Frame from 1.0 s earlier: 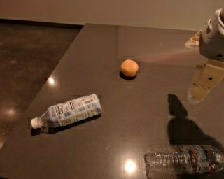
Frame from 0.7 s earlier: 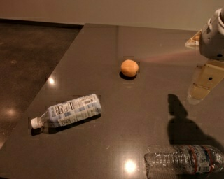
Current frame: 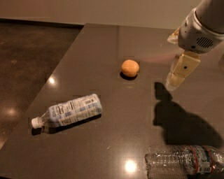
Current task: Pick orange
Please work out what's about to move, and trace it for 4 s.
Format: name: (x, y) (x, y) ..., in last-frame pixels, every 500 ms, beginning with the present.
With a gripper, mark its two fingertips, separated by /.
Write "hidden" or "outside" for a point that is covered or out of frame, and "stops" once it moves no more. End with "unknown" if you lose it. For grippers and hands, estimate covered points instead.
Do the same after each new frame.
orange: (130, 68) (130, 68) (130, 68) (130, 68) (130, 68) (131, 68) (134, 64) (136, 54) (137, 47)
robot gripper: (170, 88)/(169, 40) (152, 82)/(154, 41) (136, 82)/(139, 46) (126, 83)/(131, 50) (125, 80)/(129, 55) (127, 76)/(130, 60) (131, 71)/(133, 58) (133, 61)/(135, 47) (135, 54)/(137, 40)

